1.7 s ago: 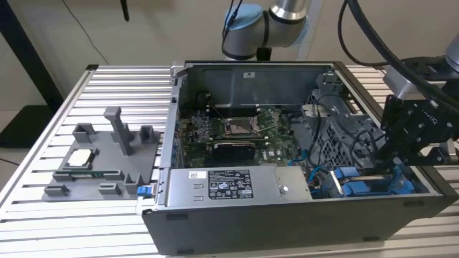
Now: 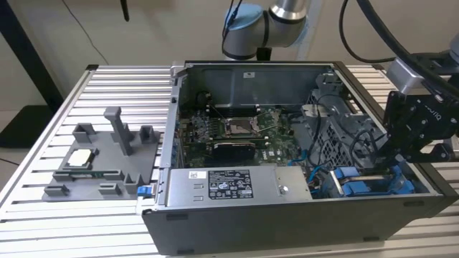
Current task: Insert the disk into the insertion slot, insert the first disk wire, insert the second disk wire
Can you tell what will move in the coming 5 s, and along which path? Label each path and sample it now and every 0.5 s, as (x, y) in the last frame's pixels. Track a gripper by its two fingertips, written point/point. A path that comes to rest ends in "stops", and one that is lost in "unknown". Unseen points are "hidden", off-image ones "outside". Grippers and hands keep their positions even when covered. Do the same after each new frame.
black disk cable with connector: (364, 138) (367, 140) (370, 141) (372, 140) (372, 140) (372, 140) (373, 140) (374, 140) (375, 139) stops
gripper: (383, 155)/(389, 163) (385, 153)/(390, 161) (389, 147)/(395, 155) (390, 146)/(396, 154) (390, 145)/(396, 153) (390, 143)/(396, 151) (392, 141)/(398, 149) (394, 137)/(400, 145) (398, 135)/(404, 143) (403, 135)/(409, 143) (402, 137)/(408, 145)

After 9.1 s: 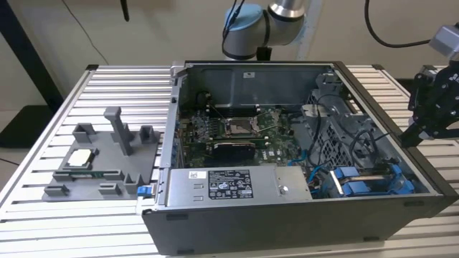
black disk cable with connector: (378, 138) (378, 138) (377, 137) (376, 137) (369, 136) (363, 135) (356, 134) (352, 135) (348, 135) stops
gripper: (406, 140)/(408, 143) (406, 140)/(408, 143) (407, 140)/(409, 142) (406, 137)/(408, 140) (396, 137)/(398, 140) (384, 136)/(386, 139) (376, 136)/(378, 139) (372, 139)/(373, 142) (366, 142)/(368, 145) stops

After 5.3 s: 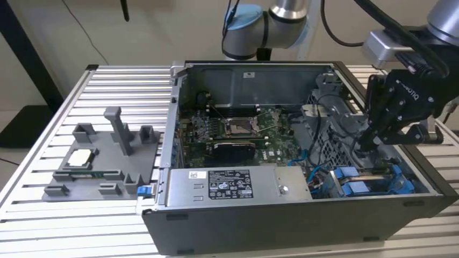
gripper: (365, 144)/(366, 147) (364, 147)/(366, 150) (365, 150)/(366, 154) (366, 156)/(368, 159) (367, 157)/(369, 161) (369, 158)/(371, 162) (371, 160)/(373, 163) stops

